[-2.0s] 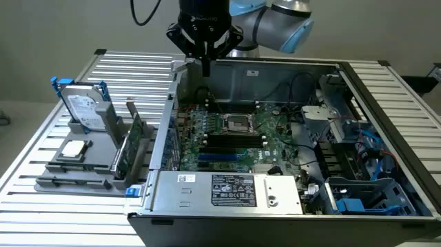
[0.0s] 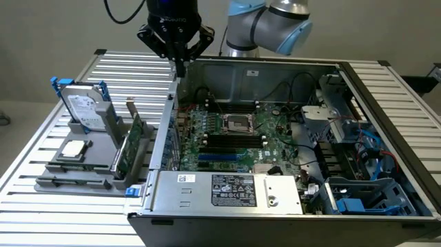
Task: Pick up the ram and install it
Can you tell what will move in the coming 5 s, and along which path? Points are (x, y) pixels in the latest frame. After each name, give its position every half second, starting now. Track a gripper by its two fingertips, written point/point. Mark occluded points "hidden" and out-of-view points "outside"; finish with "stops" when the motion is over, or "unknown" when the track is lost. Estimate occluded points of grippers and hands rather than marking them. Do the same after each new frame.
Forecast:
gripper: (183, 74)/(182, 74) (171, 75)/(170, 75) (159, 76)/(158, 76) (147, 77)/(146, 77) (134, 79)/(134, 79) (121, 82)/(121, 82) (108, 85)/(108, 85) (97, 90)/(96, 90) (86, 96)/(86, 96) (76, 101)/(76, 101) (67, 107)/(67, 107)

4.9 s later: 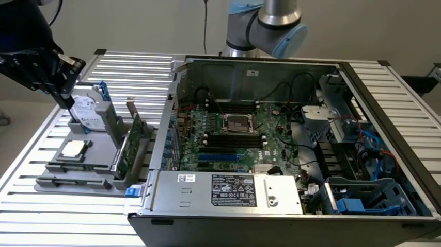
gripper: (69, 106)/(68, 106) (59, 111)/(59, 111) (52, 115)/(51, 115) (48, 118)/(48, 118) (48, 118)/(48, 118) (48, 118)/(48, 118) (47, 118)/(46, 118) (47, 119)/(46, 119) (47, 121)/(47, 121) (48, 122)/(47, 123) (49, 125)/(49, 125)

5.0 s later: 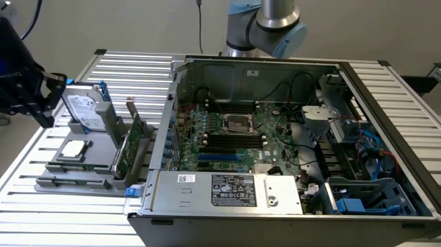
gripper: (49, 125)/(49, 125) (50, 127)/(50, 127) (50, 128)/(50, 128) (50, 129)/(50, 129) (50, 129)/(50, 129) (50, 130)/(50, 130) (50, 131)/(50, 131) (50, 132)/(50, 132) stops

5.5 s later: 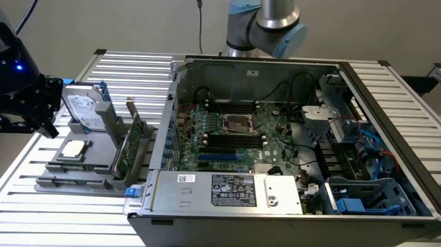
gripper: (51, 136)/(51, 136) (51, 137)/(51, 137) (52, 138)/(51, 138) (52, 138)/(51, 139) (55, 135)/(49, 144) (57, 139)/(49, 150) (57, 144)/(49, 156) (61, 149)/(53, 160) (64, 153)/(57, 165) (67, 157)/(60, 169) (69, 161)/(62, 173)

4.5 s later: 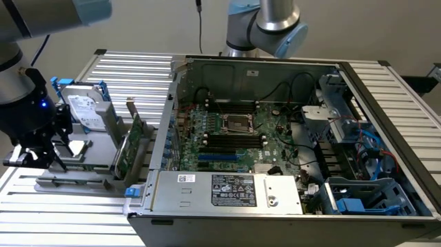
gripper: (67, 157)/(60, 169) (69, 161)/(62, 173) (70, 165)/(63, 177) (72, 168)/(66, 180) (73, 170)/(68, 182) (74, 173)/(69, 185) (75, 175)/(71, 187) stops

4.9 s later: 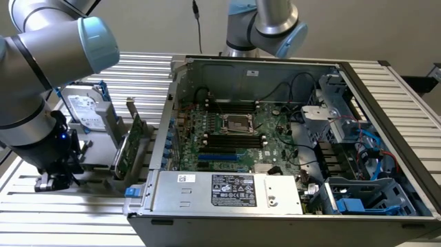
green RAM stick: (72, 183) (72, 183) (72, 183) (73, 182) (73, 180) (73, 180) (73, 180) (72, 178) (70, 174) (69, 170) (68, 166)
gripper: (77, 175)/(74, 187) (76, 176)/(73, 187) (76, 176)/(73, 188) (76, 178)/(73, 185) (75, 181)/(74, 183) (75, 181)/(74, 183) (75, 181)/(74, 183) (73, 178)/(72, 180) (70, 175)/(70, 177) (68, 171)/(67, 173) (66, 167)/(66, 169)

